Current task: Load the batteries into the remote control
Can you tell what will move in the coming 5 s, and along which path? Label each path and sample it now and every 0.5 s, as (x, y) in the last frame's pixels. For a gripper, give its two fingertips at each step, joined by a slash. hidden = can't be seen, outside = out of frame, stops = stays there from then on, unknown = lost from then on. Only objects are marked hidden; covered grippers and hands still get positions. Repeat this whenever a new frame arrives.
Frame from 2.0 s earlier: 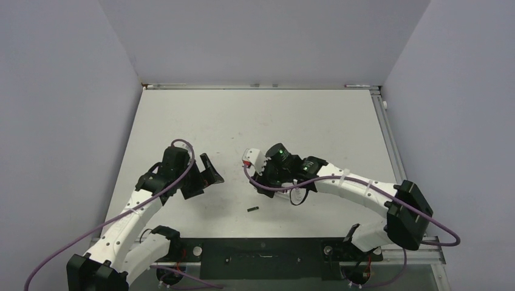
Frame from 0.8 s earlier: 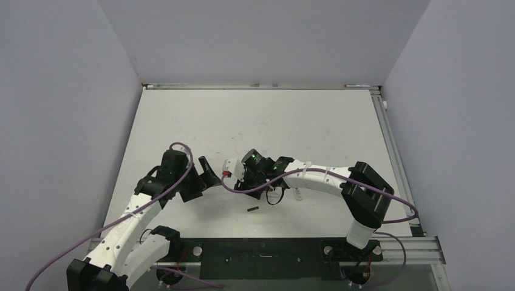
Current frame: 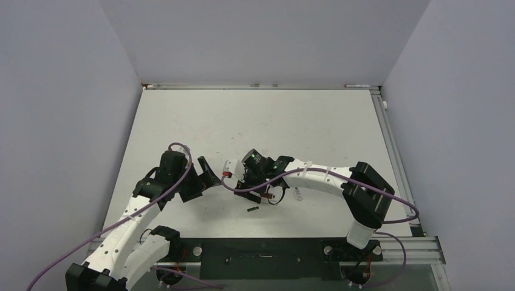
robot's left gripper: (203, 193)/(221, 182) (202, 193)/(221, 183) (202, 193)/(221, 183) (203, 194)/(221, 184) (203, 194)/(221, 184) (204, 194)/(222, 184) (207, 194)/(225, 183) (217, 193)/(235, 185) (234, 182)/(248, 177) (251, 175)/(256, 174) (251, 187)/(254, 186)
robot's right gripper: (249, 198)/(253, 182) (252, 183)/(258, 167) (261, 170)/(267, 158) (265, 174)/(269, 165) (266, 173)/(268, 168) (266, 173)/(266, 172) (270, 174)/(270, 174) (270, 183)/(270, 183) (274, 195)/(274, 195) (273, 200)/(273, 199) (273, 199)/(273, 199)

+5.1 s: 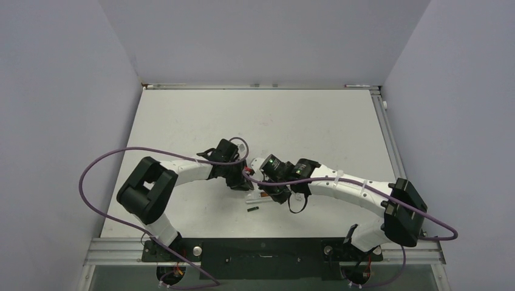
robot's left gripper: (250, 189)/(253, 188) (238, 188)/(251, 185) (234, 199)/(248, 195) (243, 196)/(256, 191) (248, 192)/(260, 187) (243, 191)/(257, 186) (231, 189)/(247, 184) (222, 191)/(239, 185) stops
robot's right gripper: (274, 199)/(274, 199) (275, 193)/(275, 192) (277, 188)/(277, 188) (276, 187)/(276, 186) (275, 189)/(275, 188) (274, 195)/(274, 194) stops

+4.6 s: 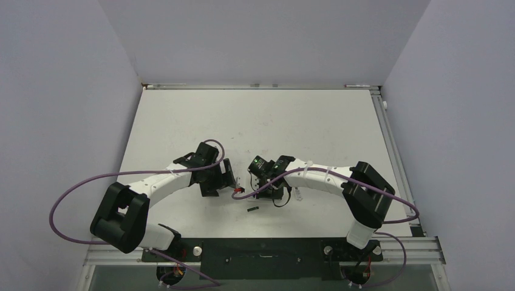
robot's right gripper: (273, 198)/(273, 196) (271, 195)/(271, 194) (268, 194)/(268, 192) (268, 199)/(269, 194) (269, 199)/(269, 194) (268, 199)/(268, 195) (269, 201)/(269, 198) (268, 201)/(269, 197) (269, 199)/(269, 195) (266, 189)/(267, 184) (272, 170)/(274, 167)

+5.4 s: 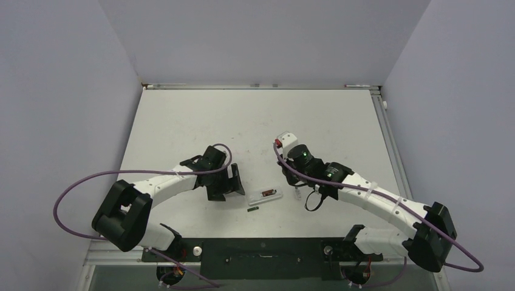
robot's right gripper: (282, 172)/(282, 171) (269, 190)/(269, 189) (265, 192)/(265, 192) (265, 192)/(265, 192) (265, 192)/(265, 192) (264, 192)/(265, 191) (264, 192)/(265, 192) (265, 193)/(266, 193) (266, 192)/(267, 192) (266, 189)/(267, 189) (269, 187)/(274, 184)

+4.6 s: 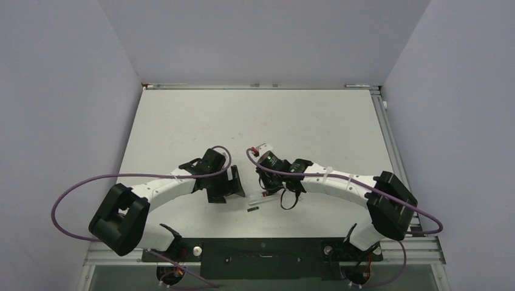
robot's left gripper: (227, 201)/(244, 195) (235, 201)/(251, 196) (243, 201)/(252, 198) (246, 201)/(253, 199) (247, 201)/(253, 199) (247, 201)/(253, 199) (247, 201)/(253, 199) (248, 201)/(254, 199) (248, 200)/(254, 198) (247, 200)/(253, 198) (222, 189)/(238, 184)
robot's right gripper: (266, 187)/(268, 186) (270, 188)/(276, 186) (275, 191)/(279, 189) (275, 192)/(279, 190) (273, 192)/(276, 191) (273, 192)/(275, 191) (273, 193)/(275, 193) (273, 193)/(274, 193) (273, 194)/(274, 193) (265, 193)/(279, 186) (258, 196)/(266, 179)

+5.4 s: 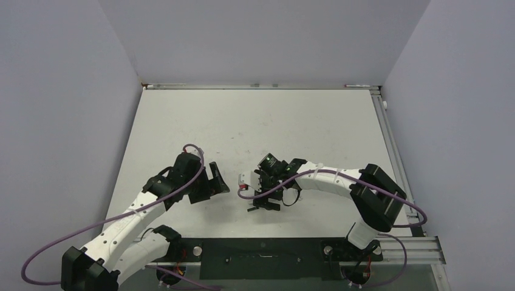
white remote control: (264, 196) (263, 189) (260, 164) (257, 138) (260, 125) (264, 113) (274, 172) (279, 200) stops
robot's left gripper: (211, 196)/(228, 190) (210, 199)/(227, 193) (209, 200)/(226, 194) (208, 195)/(226, 188) (209, 192)/(226, 185) (208, 190)/(225, 184) (209, 191)/(226, 184) (208, 194)/(226, 187) (214, 194)/(231, 188) (233, 208)/(250, 203) (238, 213)/(256, 208)
robot's right gripper: (266, 208)/(267, 191) (256, 204)/(256, 191) (251, 195)/(253, 186) (251, 137)/(259, 128) (293, 68)/(293, 60) (261, 98)/(269, 91) (266, 194)/(271, 185) (266, 204)/(272, 191) (264, 190)/(273, 177) (280, 180)/(286, 176) (289, 194)/(289, 193)

